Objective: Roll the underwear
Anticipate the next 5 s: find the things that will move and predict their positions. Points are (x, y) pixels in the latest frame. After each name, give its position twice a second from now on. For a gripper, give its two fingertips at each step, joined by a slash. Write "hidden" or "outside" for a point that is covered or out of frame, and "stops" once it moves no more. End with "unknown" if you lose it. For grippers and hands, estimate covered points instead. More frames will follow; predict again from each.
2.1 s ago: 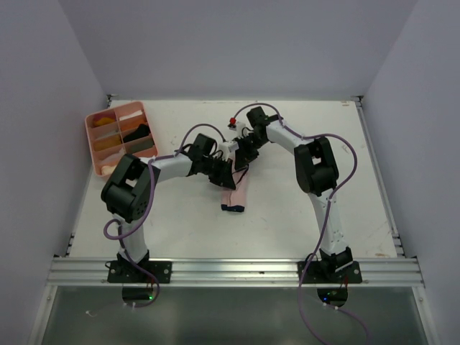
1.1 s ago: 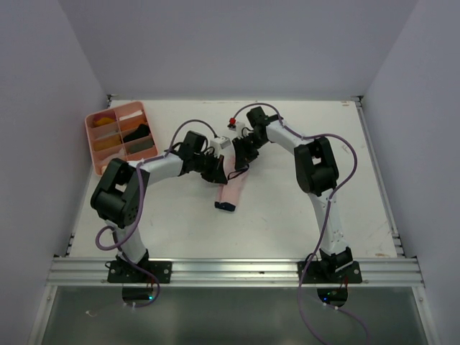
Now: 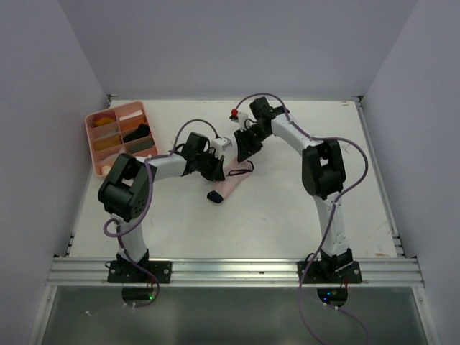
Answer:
pink underwear with dark trim: (230, 177) (230, 177) (230, 177) (230, 177) (229, 177) (228, 178) (227, 178) (226, 179) (224, 182) (225, 185) (225, 187)
robot's left gripper: (224, 179)/(224, 179) (225, 178)/(225, 178) (226, 178)/(226, 178) (226, 178)/(226, 178) (211, 171)/(216, 175) (233, 189)/(233, 190) (227, 194)/(227, 194) (221, 176)/(225, 182) (221, 202)/(217, 213) (221, 200)/(215, 211) (222, 205)/(215, 214)
robot's right gripper: (239, 161)/(241, 160) (237, 184)/(238, 184) (231, 183)/(232, 183) (231, 185)/(232, 186) (229, 179)/(230, 179) (229, 181)/(230, 181) (230, 181)/(231, 181) (227, 187)/(227, 187) (226, 190)/(227, 189) (227, 192)/(227, 192) (227, 194)/(228, 194)

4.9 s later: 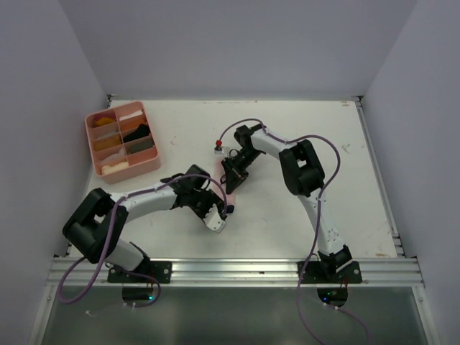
pink underwear with dark trim: (225, 187) (226, 186) (225, 182) (225, 179) (223, 177) (223, 177) (223, 177) (222, 177) (218, 180) (216, 185) (216, 188)
robot's left gripper: (222, 204)/(215, 214) (222, 210)/(221, 211) (223, 210)/(223, 210) (227, 199)/(227, 199) (224, 196)/(224, 196) (224, 196)/(224, 196) (224, 196)/(224, 196) (224, 195)/(224, 195) (219, 196)/(218, 198) (199, 159)/(201, 170) (190, 154)/(193, 179)
robot's right gripper: (227, 194)/(228, 194) (227, 194)/(228, 194) (226, 190)/(232, 189) (248, 171)/(256, 165) (239, 202)/(241, 187) (240, 204)/(237, 187) (231, 206)/(228, 192) (226, 202)/(224, 193) (220, 198)/(220, 197) (219, 208)/(219, 207) (218, 207)/(218, 207)

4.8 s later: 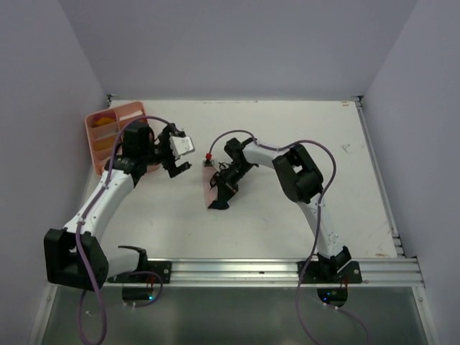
pink underwear with dark trim: (216, 188) (216, 188) (217, 187) (217, 187) (217, 186) (221, 185) (228, 186) (229, 187) (228, 187) (228, 187) (222, 187)
robot's left gripper: (183, 140)/(191, 165) (206, 207)/(203, 223) (214, 199)/(212, 212) (215, 200)/(213, 209) (215, 204)/(215, 204) (218, 214)/(218, 214) (224, 204)/(224, 204) (227, 203)/(227, 203) (227, 205)/(227, 205) (227, 206)/(227, 206) (222, 198)/(221, 202)
robot's right gripper: (219, 207)/(219, 207) (217, 205)/(217, 205) (217, 203)/(217, 204) (217, 203)/(217, 203) (217, 202)/(218, 204) (226, 171)/(234, 174) (260, 132)/(275, 117) (250, 203)/(248, 179) (237, 210)/(232, 195) (231, 208)/(228, 199) (224, 205)/(224, 203)

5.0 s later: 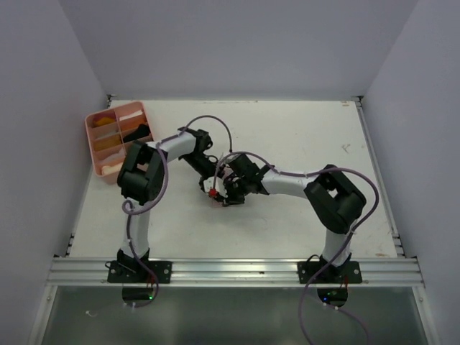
pink underwear with dark trim: (221, 187) (219, 188) (217, 189) (216, 189) (218, 190) (224, 194) (230, 199) (230, 199) (229, 199) (225, 198) (218, 196)
robot's left gripper: (221, 194)/(220, 199) (190, 167)/(193, 179) (205, 201)/(204, 213) (210, 200)/(208, 214) (214, 205)/(212, 212) (216, 208)/(216, 208) (223, 213)/(223, 213) (225, 211)/(225, 211) (226, 211)/(226, 211) (225, 210)/(225, 210) (197, 155)/(200, 160)
robot's right gripper: (223, 205)/(223, 204) (215, 208)/(215, 207) (215, 206)/(215, 205) (217, 208)/(217, 208) (218, 209)/(218, 209) (219, 201)/(221, 199) (247, 166)/(250, 160) (243, 203)/(243, 193) (232, 213)/(230, 200) (229, 211)/(228, 207) (220, 209)/(219, 206)

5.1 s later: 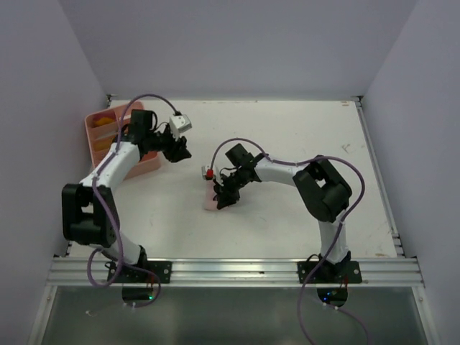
pink underwear with dark trim: (216, 195) (218, 194) (219, 195) (221, 196) (225, 198) (230, 201) (235, 204) hidden hidden hidden hidden
robot's left gripper: (188, 148)/(192, 156) (201, 202)/(200, 217) (211, 203)/(209, 215) (216, 200)/(213, 212) (218, 209)/(217, 210) (224, 216)/(224, 217) (226, 214)/(226, 215) (225, 216)/(226, 217) (225, 217)/(226, 217) (223, 217)/(223, 218) (202, 180)/(206, 189)
robot's right gripper: (219, 207)/(218, 205) (217, 205)/(217, 204) (218, 207)/(218, 206) (221, 210)/(220, 209) (223, 205)/(223, 203) (247, 155)/(250, 149) (262, 181)/(263, 175) (237, 219)/(234, 208) (233, 219)/(231, 209) (229, 213)/(229, 213) (221, 210)/(221, 209)

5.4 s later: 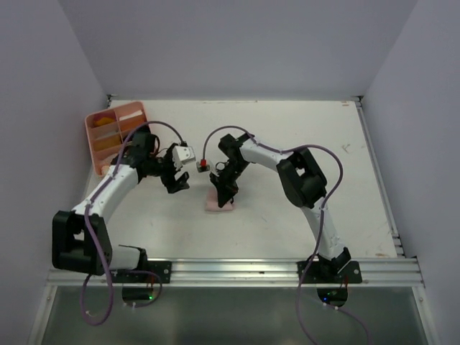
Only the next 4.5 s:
pink underwear with dark trim: (220, 200) (222, 201) (222, 202) (223, 204) (224, 205) (226, 206) (228, 207) (233, 209) (233, 208) hidden
robot's left gripper: (183, 168)/(190, 186) (206, 189)/(204, 214) (211, 161)/(219, 186) (208, 192)/(207, 216) (217, 199)/(213, 218) (217, 209)/(215, 213) (219, 212)/(219, 213) (223, 210)/(222, 211) stops
robot's right gripper: (220, 206)/(220, 205) (221, 205)/(220, 205) (221, 207)/(221, 207) (221, 207)/(221, 207) (222, 209)/(222, 209) (224, 210)/(223, 210) (226, 197)/(227, 193) (248, 166)/(250, 158) (241, 206)/(239, 192) (235, 215)/(230, 200)

